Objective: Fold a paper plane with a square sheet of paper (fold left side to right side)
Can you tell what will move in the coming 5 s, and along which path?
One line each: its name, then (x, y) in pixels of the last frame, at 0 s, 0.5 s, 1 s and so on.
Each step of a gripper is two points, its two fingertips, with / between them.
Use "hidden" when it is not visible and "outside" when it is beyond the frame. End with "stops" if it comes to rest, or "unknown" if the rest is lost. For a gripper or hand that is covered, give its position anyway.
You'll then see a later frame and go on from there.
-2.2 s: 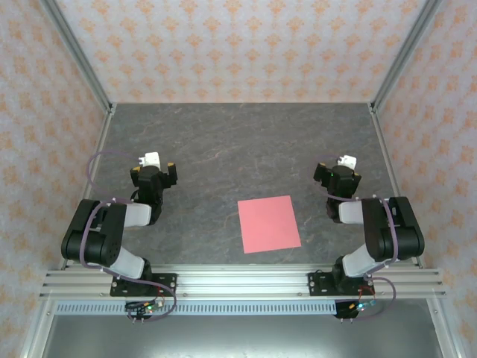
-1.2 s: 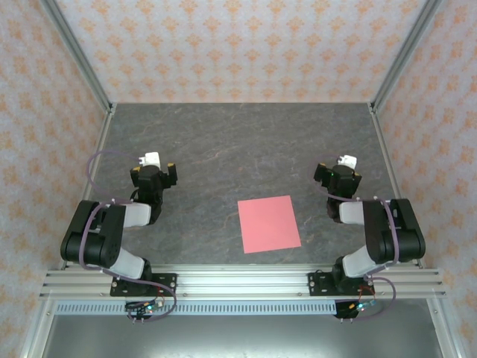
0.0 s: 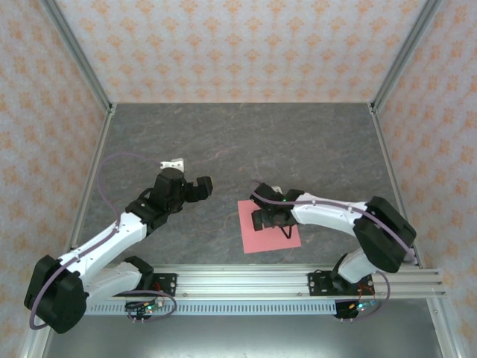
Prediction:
pink paper sheet: (269, 224) (260, 218) (250, 213) (243, 208) (243, 208) (243, 208) (243, 208) (239, 209) (241, 205) (250, 185) (255, 165)
robot's left gripper: (183, 183)/(207, 181) (180, 184)/(205, 181) (180, 186)/(204, 183) (180, 190)/(204, 185) (210, 202)/(224, 197) (221, 212)/(235, 207) (222, 211)/(235, 208) (222, 211)/(234, 208) (203, 192)/(217, 186) (196, 188)/(210, 180) (215, 159)/(222, 152)
robot's right gripper: (261, 222)/(287, 217) (253, 222)/(279, 217) (236, 211)/(261, 206) (230, 203)/(255, 197) (248, 187)/(273, 185) (247, 190)/(270, 189) (240, 195)/(263, 193) (240, 197)/(257, 197) (239, 206)/(246, 207) (252, 182)/(255, 184) (264, 155)/(265, 156)

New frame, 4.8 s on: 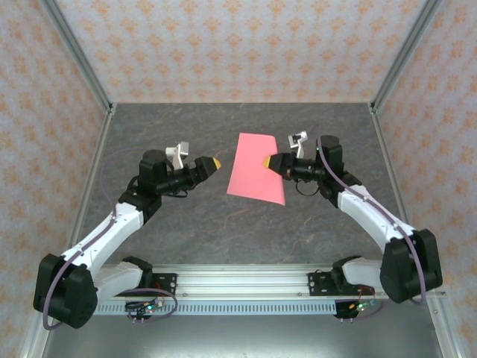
pink paper sheet: (256, 168) (253, 161) (250, 169) (242, 190) (236, 192) (235, 192) (243, 191) (245, 191) (247, 190) stops
robot's left gripper: (208, 173)/(219, 165) (231, 161)/(237, 156) (236, 158)/(236, 158) (225, 187)/(226, 187) (216, 188)/(216, 188) (218, 187)/(222, 185) (239, 181)/(249, 177) (241, 185)/(249, 182) (242, 184)/(247, 182) (235, 186)/(244, 182) (235, 188)/(245, 185)
robot's right gripper: (263, 163)/(265, 165) (262, 155)/(263, 156) (261, 160)/(265, 163) (274, 177)/(287, 181) (263, 190)/(265, 192) (255, 191)/(257, 192) (255, 191)/(257, 193) (260, 180)/(267, 184) (252, 179)/(258, 184) (255, 183)/(255, 183) (261, 188)/(261, 188)

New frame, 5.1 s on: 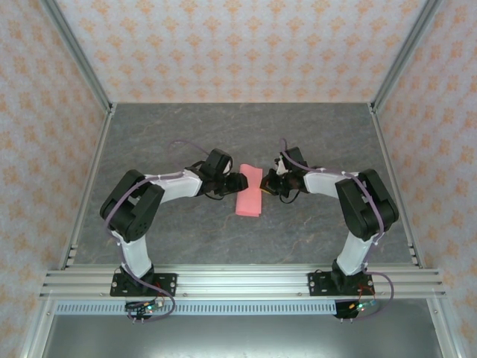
robot's right gripper: (261, 188)/(261, 188) (265, 182)/(273, 186) (273, 186)/(283, 190) (273, 186)/(283, 190) (273, 188)/(283, 192) (273, 188)/(283, 192) (271, 188)/(279, 192) (261, 195)/(261, 195) (258, 196)/(259, 196) stops

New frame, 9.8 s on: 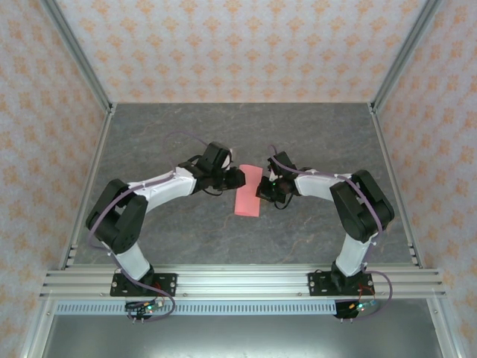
robot's left gripper: (239, 182)/(244, 182) (240, 195)/(245, 194) (230, 196)/(234, 195) (241, 189)/(244, 188) (243, 194)/(246, 193) (244, 194)/(246, 194) (244, 194)/(246, 194) (241, 205)/(244, 205) (237, 214)/(240, 214) (236, 205)/(239, 205) (239, 204)/(241, 203)
robot's right gripper: (258, 196)/(259, 197) (259, 197)/(259, 197) (259, 197)/(260, 197) (259, 197)/(259, 197) (258, 196)/(259, 196) (254, 175)/(255, 175) (250, 180)/(251, 180) stops

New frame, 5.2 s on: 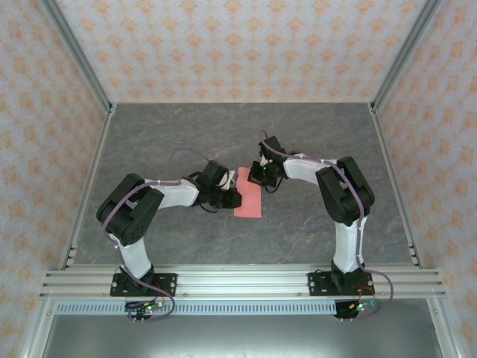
pink paper sheet: (248, 192) (250, 193) (250, 193) (251, 192) (251, 192) (252, 192) (252, 192) (254, 192) (256, 192) (256, 193) (257, 196)
robot's left gripper: (239, 204)/(241, 204) (237, 217)/(239, 217) (236, 201)/(239, 201) (241, 201)/(243, 201) (243, 202)/(245, 202) (243, 202)/(246, 203) (245, 194)/(248, 194) (244, 190)/(247, 190) (247, 176)/(250, 176) (246, 165)/(249, 164) (225, 159)/(229, 158)
robot's right gripper: (251, 181)/(251, 182) (251, 182)/(251, 182) (251, 182)/(251, 182) (250, 182)/(251, 182) (254, 177)/(257, 178) (259, 209)/(262, 209) (260, 209)/(263, 210) (261, 210)/(263, 210) (261, 210)/(264, 211) (261, 210)/(264, 211) (268, 212)/(274, 212)

